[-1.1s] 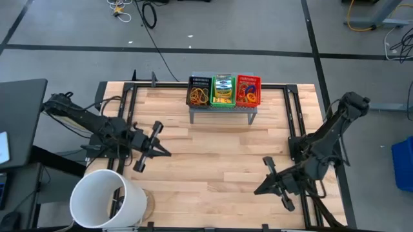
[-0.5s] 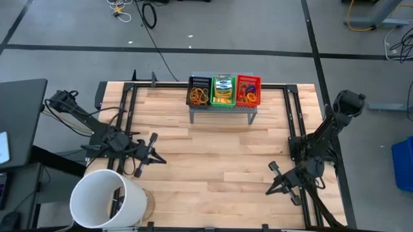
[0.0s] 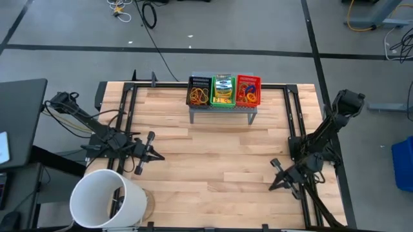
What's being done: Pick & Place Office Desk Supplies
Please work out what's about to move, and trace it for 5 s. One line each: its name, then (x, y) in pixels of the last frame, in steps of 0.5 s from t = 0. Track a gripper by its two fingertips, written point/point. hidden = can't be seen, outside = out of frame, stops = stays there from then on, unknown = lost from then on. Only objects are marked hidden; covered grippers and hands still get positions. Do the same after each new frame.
robot's left gripper: (165, 159)/(165, 159) (167, 153)/(167, 153) (170, 147)/(170, 147) (168, 138)/(168, 138) (161, 136)/(161, 136) (161, 136)/(161, 136) (161, 136)/(161, 137) (161, 137)/(161, 137) (162, 135)/(162, 135) (162, 129)/(162, 129) (162, 128)/(162, 129)
robot's right gripper: (270, 192)/(270, 192) (248, 160)/(248, 160) (245, 150)/(245, 150) (246, 149)/(246, 149) (246, 150)/(246, 150) (252, 150)/(252, 150) (267, 156)/(267, 156) (266, 151)/(266, 151) (262, 146)/(262, 146) (261, 139)/(261, 139) (260, 140)/(260, 139)

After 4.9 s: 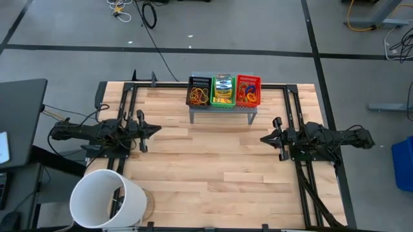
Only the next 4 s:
robot's left gripper: (162, 128)/(162, 128) (162, 133)/(162, 133) (161, 139)/(161, 139) (162, 130)/(162, 130) stops

